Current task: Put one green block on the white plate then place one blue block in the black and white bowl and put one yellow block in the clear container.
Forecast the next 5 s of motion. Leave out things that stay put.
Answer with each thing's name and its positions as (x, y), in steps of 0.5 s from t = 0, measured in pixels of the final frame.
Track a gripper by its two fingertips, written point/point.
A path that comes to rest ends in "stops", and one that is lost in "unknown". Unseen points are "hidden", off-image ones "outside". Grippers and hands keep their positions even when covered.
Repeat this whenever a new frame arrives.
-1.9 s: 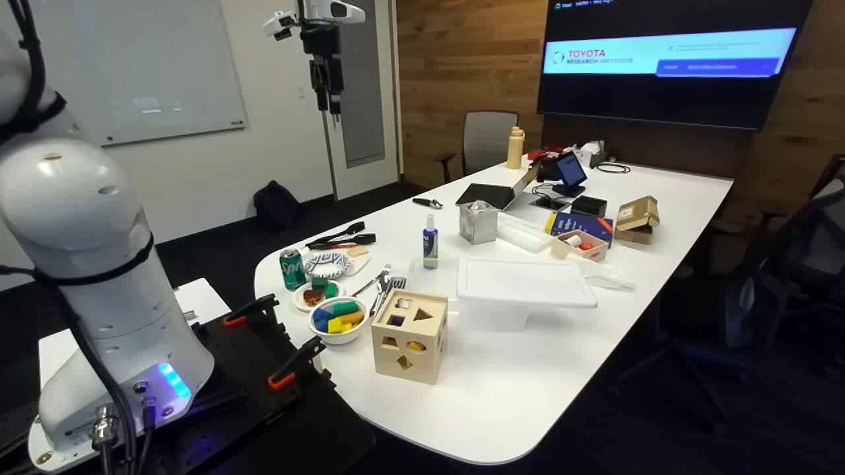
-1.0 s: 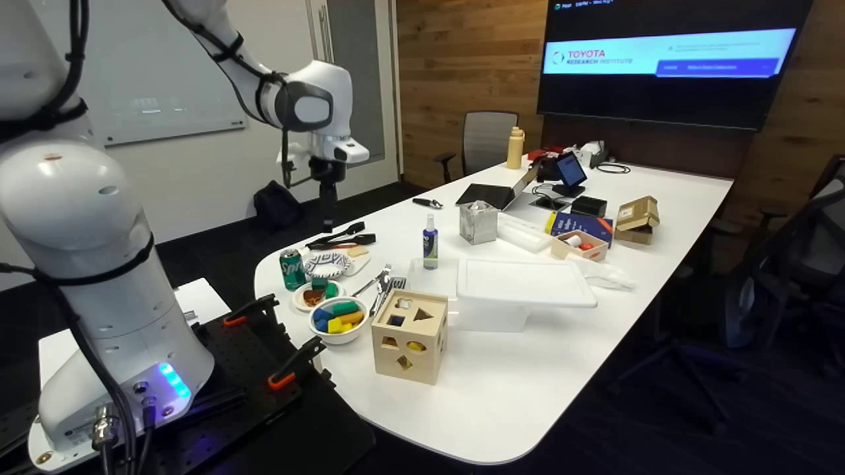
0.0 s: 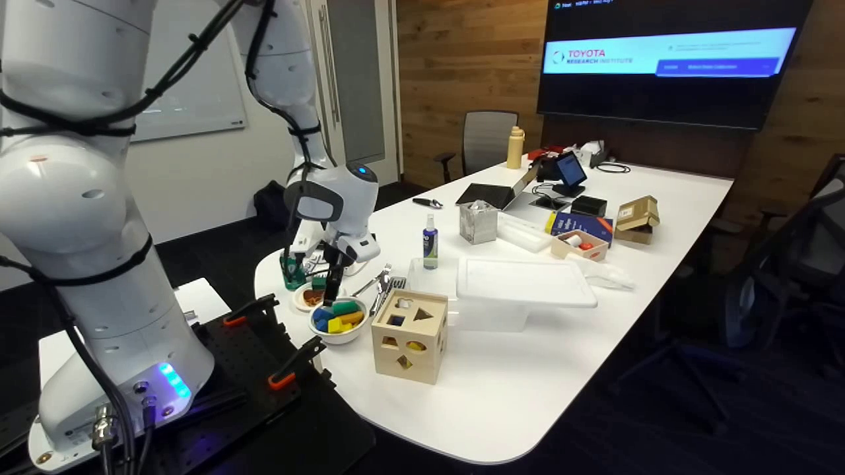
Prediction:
green block: (345, 309) (345, 309) (346, 308) (349, 307) (352, 307) (353, 305) (348, 290) (335, 280) (322, 282) (319, 285) (316, 289)
yellow block: (335, 325) (338, 325) (341, 324) (348, 320) (353, 318) (351, 324) (347, 335) stops
gripper: (328, 305)/(332, 282) (320, 317)/(325, 292) (333, 320)/(337, 296) (341, 319)/(344, 296) (347, 317)/(348, 307) (350, 318)/(350, 309) (344, 300)/(343, 292) (332, 288)/(329, 280) (314, 293)/(312, 286) (308, 298)/(307, 290) (314, 301)/(311, 282)

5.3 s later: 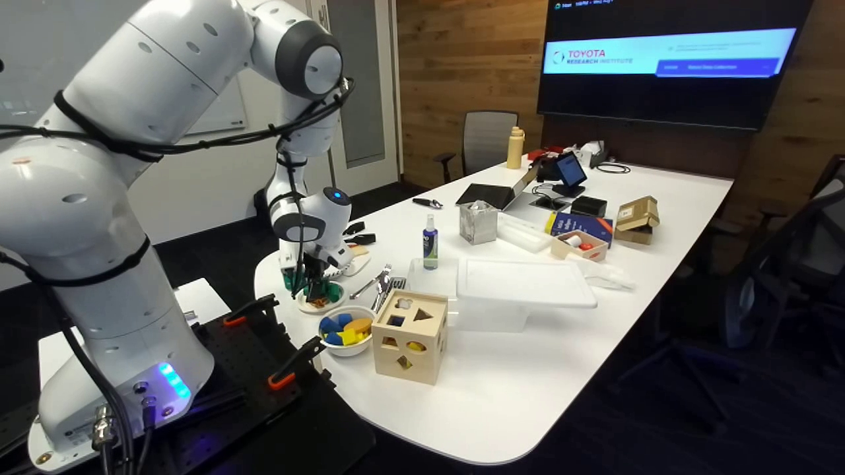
blue block: (329, 325) (329, 325) (329, 325) (329, 325) (329, 325) (331, 326) (333, 327) (334, 326) (341, 307) (339, 273) (333, 249)
yellow block: (347, 336) (347, 336) (347, 336) (347, 336) (348, 335) (351, 331) (357, 327) (359, 322) (353, 333) stops
gripper: (311, 301)/(308, 279) (317, 288)/(319, 267) (335, 292)/(346, 274) (328, 302)/(342, 285) (326, 320)/(340, 302) (325, 332)/(339, 312) (330, 332)/(339, 319) (335, 330)/(340, 322) (341, 312)/(344, 304) (340, 273)/(338, 267) (337, 249)/(332, 244)

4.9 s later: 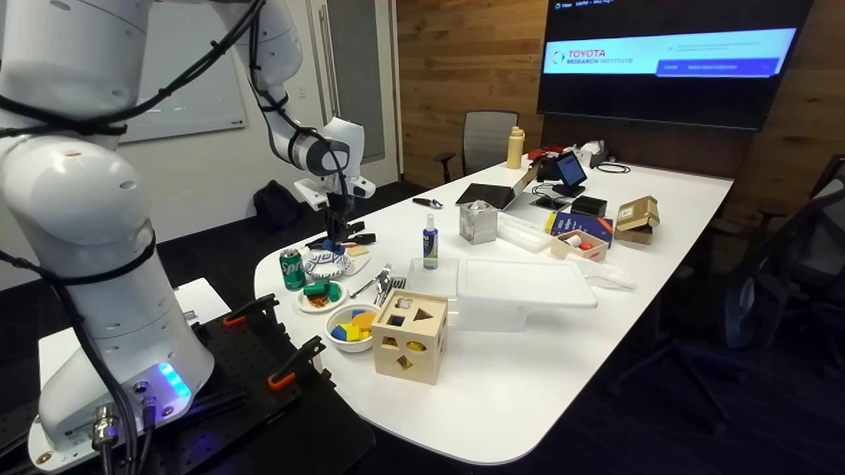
blue block: (334, 247) (331, 254) (328, 262) (325, 269) stops
gripper: (337, 250)/(332, 245) (335, 258)/(328, 253) (333, 265)/(326, 260) (340, 265)/(326, 255) (352, 269)/(334, 254) (357, 273)/(345, 257) (337, 280)/(336, 262) (327, 283)/(339, 268) (330, 301)/(350, 291) (326, 320)/(347, 309) (334, 327)/(353, 317)

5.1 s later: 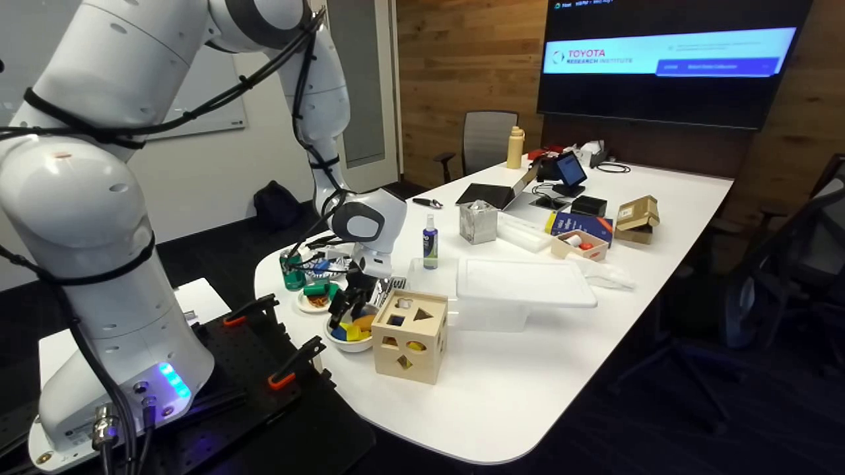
gripper: (335, 328)/(354, 318) (336, 333)/(355, 322) (338, 335)/(350, 328) (343, 333)/(344, 332) (344, 332)/(344, 332) (342, 316)/(342, 316) (332, 313)/(341, 306) (335, 326)/(356, 313) (341, 339)/(363, 325) (343, 349)/(356, 340) (345, 348)/(351, 344)

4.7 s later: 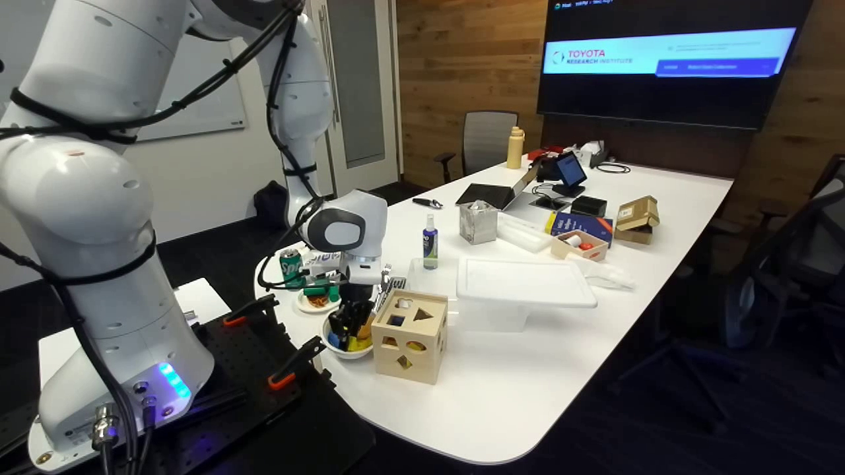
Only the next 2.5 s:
yellow block: (354, 343) (354, 337) (377, 306) (407, 275) (433, 256) hidden
gripper: (345, 349)/(352, 344) (344, 343)/(350, 338) (351, 317)/(357, 312) (400, 278)/(404, 273) (432, 262)/(434, 257) (437, 275)/(439, 263)

